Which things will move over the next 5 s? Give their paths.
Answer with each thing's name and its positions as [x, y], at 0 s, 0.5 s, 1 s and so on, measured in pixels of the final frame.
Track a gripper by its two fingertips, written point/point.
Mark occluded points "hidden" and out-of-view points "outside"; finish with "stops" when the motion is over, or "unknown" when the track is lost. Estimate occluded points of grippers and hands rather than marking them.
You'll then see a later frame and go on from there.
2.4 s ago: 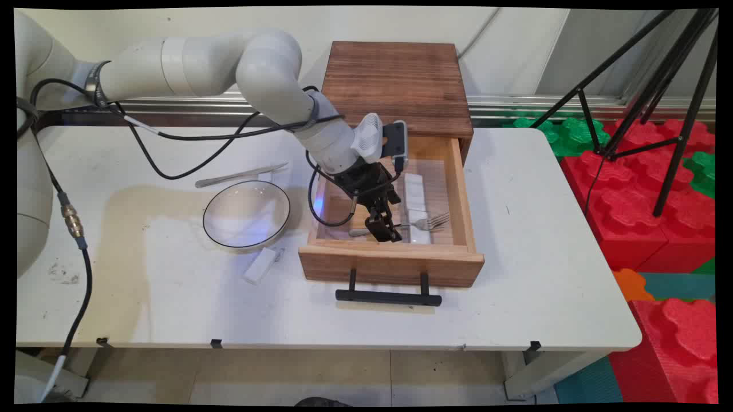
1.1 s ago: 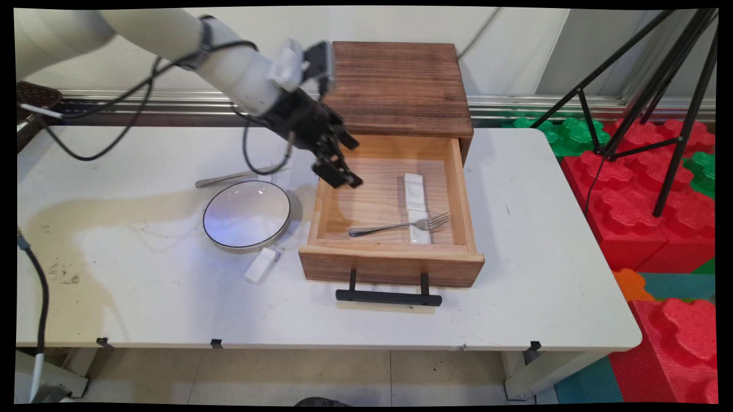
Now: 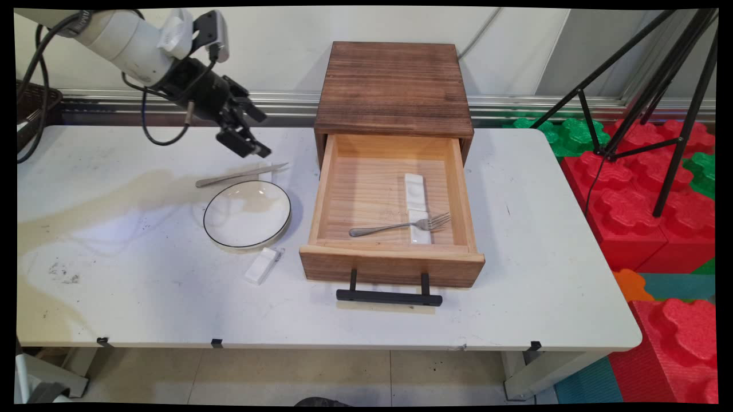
silver table knife: [240, 175] [240, 175] [240, 175] [240, 175] [240, 175] [240, 175] [240, 175] [241, 172] [240, 170] [233, 159] [227, 135]
robot gripper: [268, 153]/[263, 118] [247, 152]/[242, 118] [237, 154]/[233, 122] [237, 163]/[235, 131] [239, 173]/[238, 142] [242, 176]/[242, 147] [244, 178]/[244, 152] [247, 175]/[247, 164] [246, 173]/[246, 166] [242, 162]/[241, 156] [237, 138]/[235, 132]

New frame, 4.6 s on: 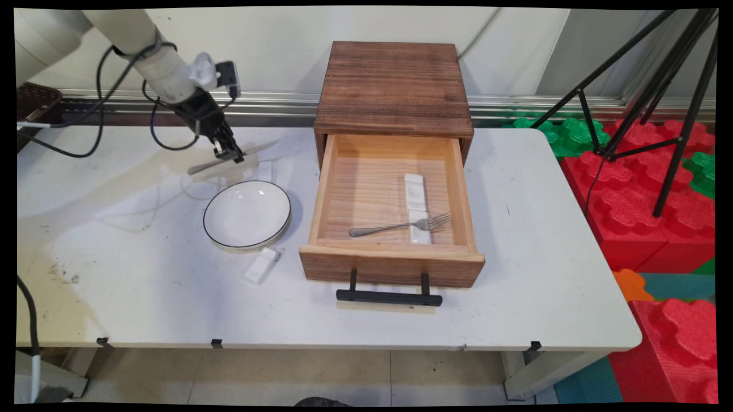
silver table knife: [231, 157] [228, 130] [244, 108] [278, 106] [322, 110] [364, 119] [392, 136] [400, 156] [399, 170] [393, 180] [390, 187]
robot gripper: [240, 159]/[239, 153] [237, 133]/[236, 127] [252, 112]/[251, 105] [285, 110]/[283, 103] [327, 116]/[326, 109] [367, 126]/[366, 119] [395, 142]/[395, 135] [403, 161]/[402, 155] [402, 176]/[401, 169] [397, 185]/[397, 179] [395, 192]/[394, 181]

